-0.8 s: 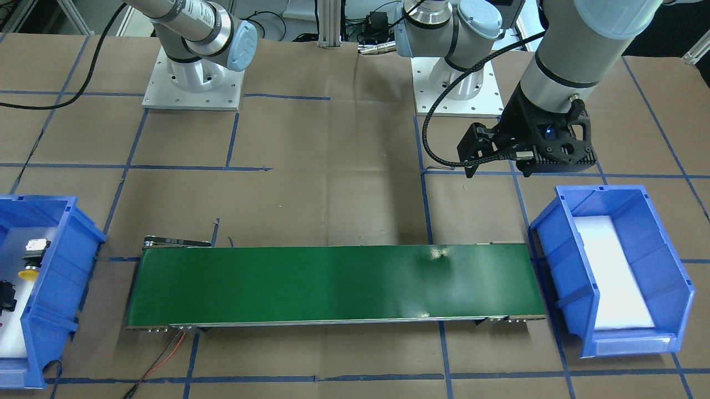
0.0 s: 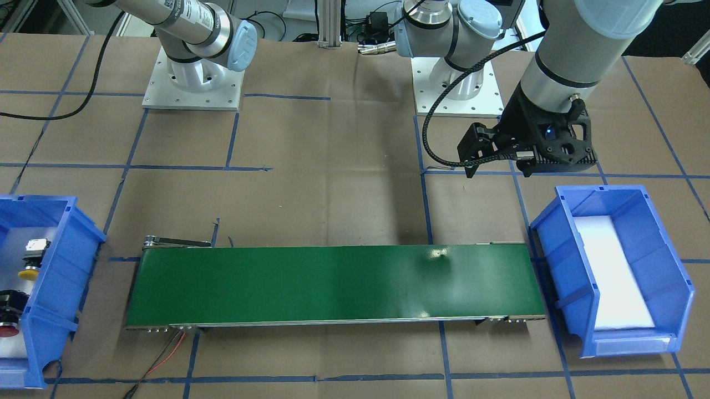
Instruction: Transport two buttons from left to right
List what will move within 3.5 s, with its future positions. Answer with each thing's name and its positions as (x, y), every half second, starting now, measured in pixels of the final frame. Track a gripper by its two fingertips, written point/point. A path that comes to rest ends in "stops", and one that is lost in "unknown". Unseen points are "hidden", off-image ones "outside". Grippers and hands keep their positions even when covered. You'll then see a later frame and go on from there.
robot's right gripper: (25, 312)/outside (23, 313)/outside outside (8, 223)/outside (113, 169)/(53, 162) (201, 150)/(144, 142) (206, 145)/(150, 137) (207, 145)/(152, 137)

